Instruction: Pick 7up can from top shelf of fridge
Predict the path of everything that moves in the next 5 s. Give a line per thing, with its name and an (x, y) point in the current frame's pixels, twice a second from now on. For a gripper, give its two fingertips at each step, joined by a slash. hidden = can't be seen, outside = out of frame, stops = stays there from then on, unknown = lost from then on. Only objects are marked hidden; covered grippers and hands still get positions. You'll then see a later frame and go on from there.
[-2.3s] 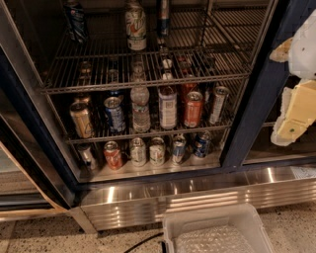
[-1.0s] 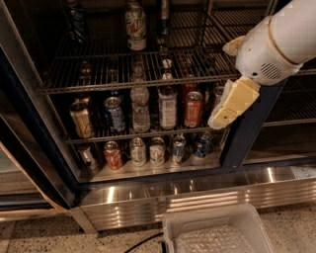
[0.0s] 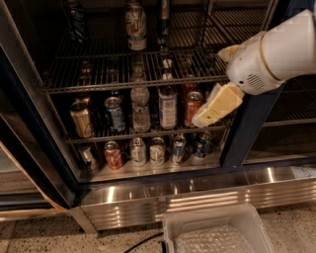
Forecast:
robot gripper with yellow fingers: (195, 124)/(219, 53) (182, 106)/(216, 50) (174, 96)/(213, 45) (166, 88)/(207, 39) (152, 75)/(194, 30) (137, 61)/(179, 20) (130, 56)/(171, 17) (124, 53)/(167, 14) (114, 49)/(158, 10) (107, 46)/(151, 9) (103, 44)/(148, 10)

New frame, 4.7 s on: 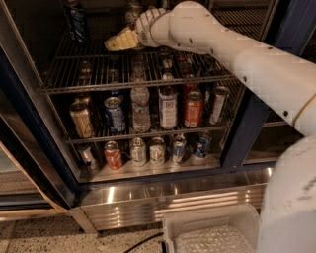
robot gripper with yellow fingers: (105, 45)/(149, 9) (103, 44)/(147, 11) (104, 46)/(148, 14) (106, 46)/(149, 16) (107, 46)/(150, 17) (110, 46)/(151, 20) (113, 43)/(150, 22) (121, 37)/(144, 25) stops

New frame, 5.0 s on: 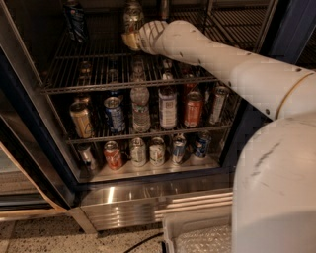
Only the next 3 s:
white 7up can: (135, 29) (138, 25) (134, 21) (139, 23) (144, 25) (152, 34) (154, 40)
robot gripper with yellow fingers: (122, 36)/(143, 26) (124, 31)/(145, 21) (119, 25)/(140, 16) (124, 29)/(145, 19) (129, 33)/(150, 21) (137, 42)/(156, 29) (138, 48)/(157, 35)

